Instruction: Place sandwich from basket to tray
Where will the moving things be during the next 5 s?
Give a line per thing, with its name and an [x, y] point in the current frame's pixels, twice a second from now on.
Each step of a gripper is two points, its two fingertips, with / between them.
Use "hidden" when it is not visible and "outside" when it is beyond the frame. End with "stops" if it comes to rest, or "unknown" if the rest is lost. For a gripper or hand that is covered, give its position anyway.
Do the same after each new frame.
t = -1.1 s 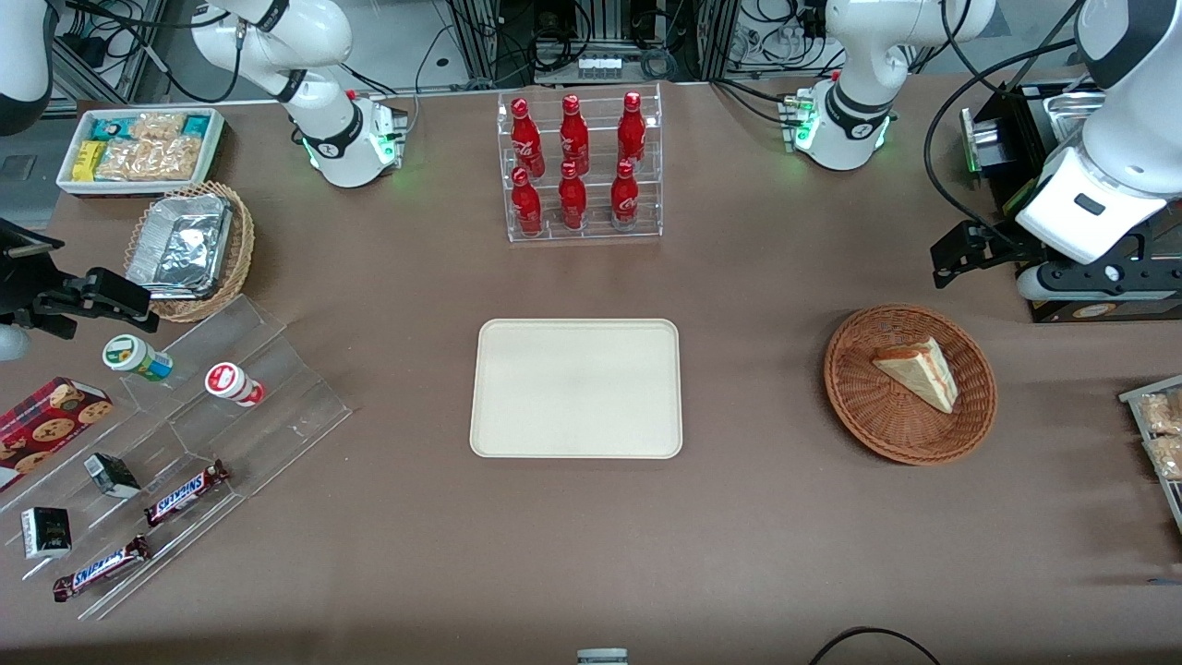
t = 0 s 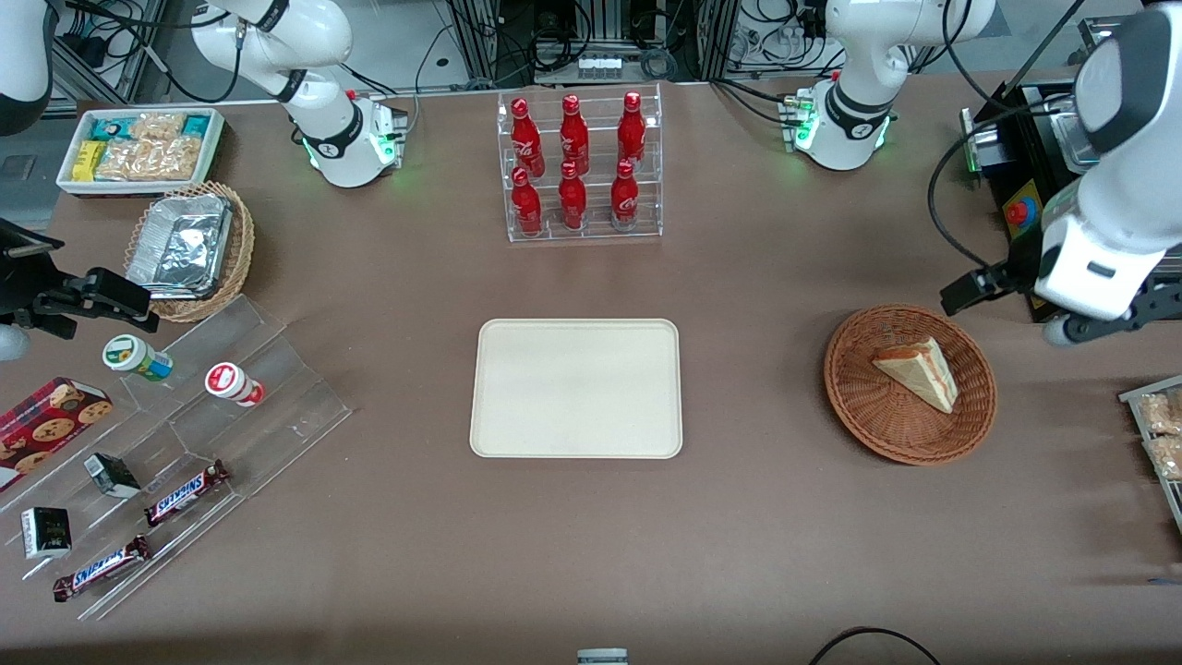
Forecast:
triangular sandwich: [920, 373] [920, 373] [920, 373] [920, 373] [920, 373] [920, 373] [916, 372] [912, 370] [865, 370] [796, 371] hidden
gripper: [949, 308]/[1014, 286] [964, 360]/[1014, 327] [931, 388]/[959, 345] [936, 383]/[964, 341] [941, 393]/[962, 350] [933, 395]/[954, 352] [918, 389]/[937, 352] [920, 380]/[929, 365] [888, 386]/[898, 377] [791, 377]/[803, 373] [692, 363]/[705, 362]

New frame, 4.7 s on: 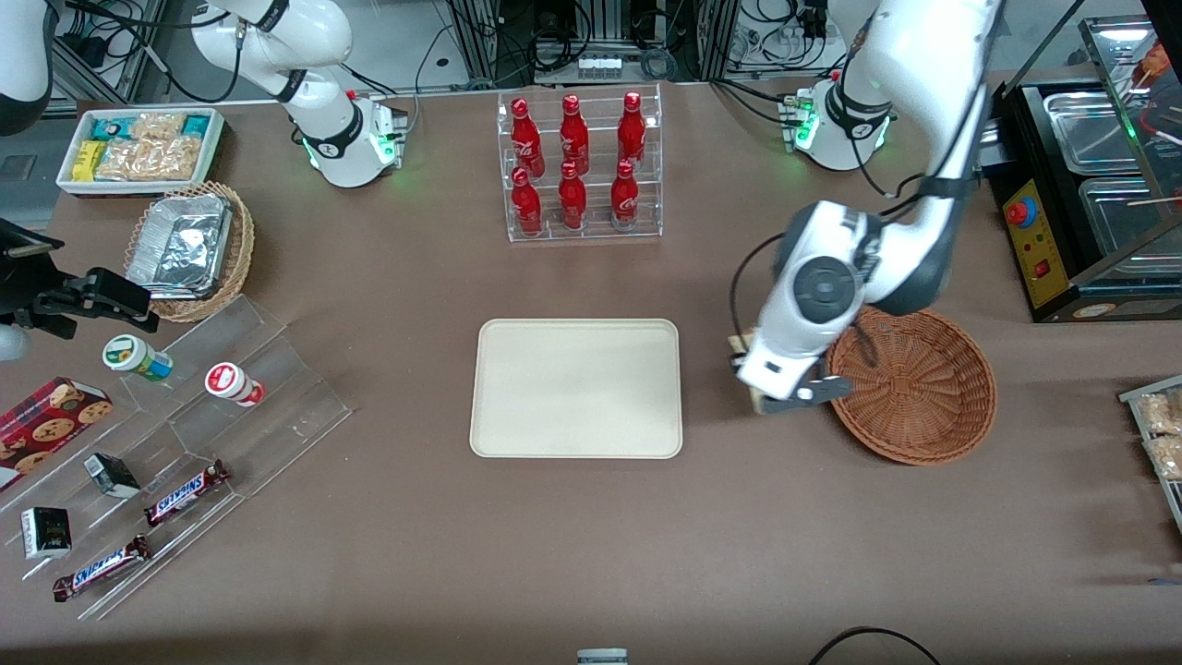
triangular sandwich: [759, 369] hidden hidden hidden hidden hidden hidden [632, 379] stops
gripper: [759, 371]/[772, 367] [655, 361]/[667, 361] [621, 363]/[633, 363] [623, 375]/[637, 376] [623, 377]/[643, 378] [618, 383]/[659, 384] [675, 394]/[730, 383] [803, 390]/[863, 371] [905, 323]/[972, 310] [965, 265]/[1041, 258] [965, 255]/[1044, 255]

